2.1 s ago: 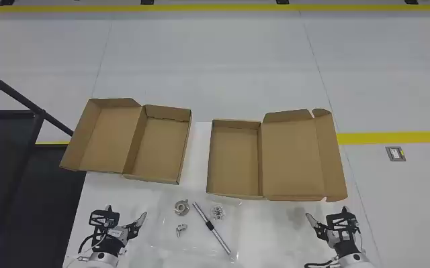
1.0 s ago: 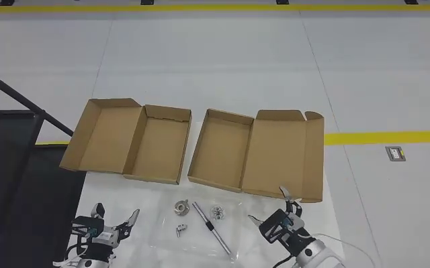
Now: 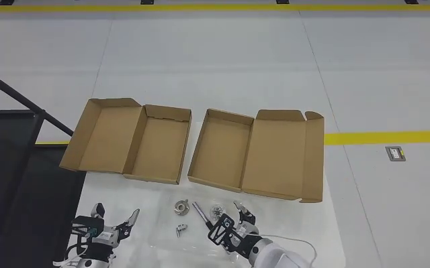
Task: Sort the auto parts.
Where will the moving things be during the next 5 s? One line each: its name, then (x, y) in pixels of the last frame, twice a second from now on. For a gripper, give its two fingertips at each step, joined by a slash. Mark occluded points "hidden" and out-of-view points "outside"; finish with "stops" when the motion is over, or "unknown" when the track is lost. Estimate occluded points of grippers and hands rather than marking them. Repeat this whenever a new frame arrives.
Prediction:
round perforated metal hub: (218, 212) (218, 212) (218, 212) (218, 212) (217, 212) (208, 200) (201, 186) (204, 166) (212, 145) (217, 147) (218, 149)
robot's right gripper: (212, 239)/(239, 201) (195, 254)/(218, 212) (198, 238)/(224, 206) (202, 230)/(227, 204) (207, 222)/(225, 204) (192, 215)/(203, 200) (195, 200)/(209, 186) (191, 164)/(205, 156) (202, 147)/(215, 141) (211, 149)/(224, 146) (200, 151)/(233, 143)

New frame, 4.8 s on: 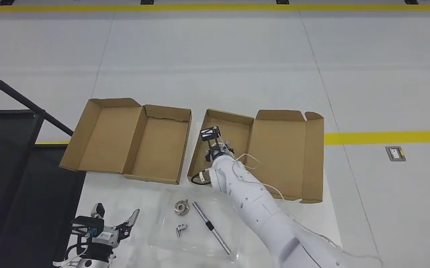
metal rod with black band: (212, 228) (212, 228) (212, 228) (212, 228) (212, 228) (212, 228) hidden (202, 175) (206, 170) (215, 165) (224, 161)
robot's right gripper: (204, 152)/(230, 145) (190, 146)/(224, 136) (179, 187)/(212, 157) (196, 236)/(213, 199) (201, 233)/(211, 214) (205, 230)/(214, 217) (209, 223)/(209, 222) (192, 202)/(193, 201) (203, 169)/(203, 168) (221, 147)/(222, 147) (231, 147)/(231, 147)

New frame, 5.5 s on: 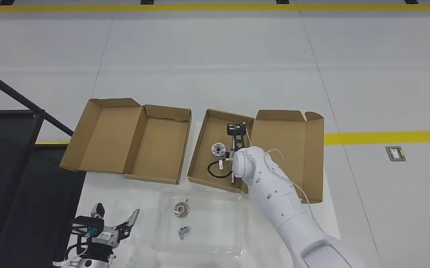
robot's left gripper: (96, 204)/(140, 210) (96, 204)/(140, 210) (96, 204)/(140, 210) (96, 204)/(140, 210) (96, 204)/(140, 210) (96, 204)/(140, 210) (116, 196)/(155, 217) (158, 200)/(176, 246) (164, 204)/(177, 251) (178, 198)/(181, 244) (179, 200)/(181, 246)
robot's right gripper: (232, 152)/(233, 152) (233, 152)/(234, 152) (231, 153)/(235, 154) (228, 149)/(237, 150) (216, 134)/(226, 135) (198, 140)/(230, 137) (192, 144)/(225, 130) (201, 169)/(236, 138) (200, 171)/(234, 138) (203, 196)/(233, 149) (203, 196)/(233, 149)

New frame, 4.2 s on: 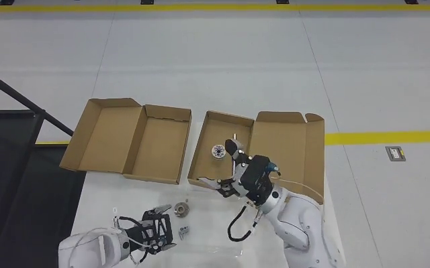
robot's left gripper: (167, 200)/(175, 247) (178, 199)/(181, 244) (181, 197)/(181, 242) (193, 201)/(187, 246) (190, 206)/(183, 250) (188, 211)/(186, 244) (188, 214)/(186, 244) (189, 220)/(188, 242) (187, 225)/(187, 241) (189, 228)/(189, 229) (177, 197)/(177, 199)
robot's right gripper: (197, 182)/(229, 140) (203, 196)/(233, 149) (210, 193)/(239, 146) (227, 191)/(259, 144) stops

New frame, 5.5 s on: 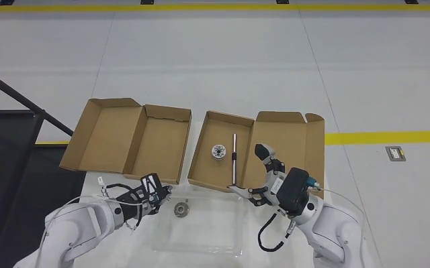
small metal elbow fitting: (167, 195) (153, 173) (139, 152) (147, 145) (158, 142) (156, 143) (158, 146) (159, 146) hidden hidden hidden
robot's left gripper: (170, 188)/(170, 189) (136, 141)/(138, 142) (132, 137)/(133, 137) (151, 138)/(152, 139) (158, 135)/(159, 136) (156, 136)/(157, 137) (155, 139)/(161, 142) (154, 131)/(165, 136) (172, 142)/(178, 151) (171, 144)/(183, 168) (182, 149)/(193, 181)

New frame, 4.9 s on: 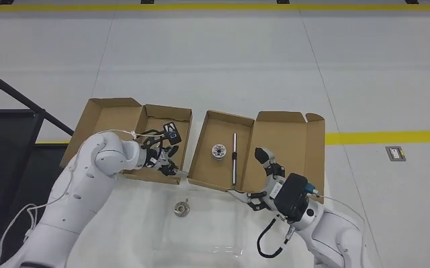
robot's left gripper: (175, 147)/(188, 177) (203, 186)/(208, 231) (185, 206)/(188, 251) (178, 209)/(182, 254) (177, 195)/(184, 236) (175, 193)/(183, 231) (176, 194)/(183, 221) (179, 197)/(184, 217) (180, 201)/(184, 218) (181, 204)/(184, 214) (187, 204)/(188, 209)
robot's right gripper: (226, 195)/(259, 148) (252, 155)/(296, 127) (256, 151)/(302, 126) (269, 150)/(318, 130) (270, 152)/(319, 131) (270, 148)/(318, 128) stops

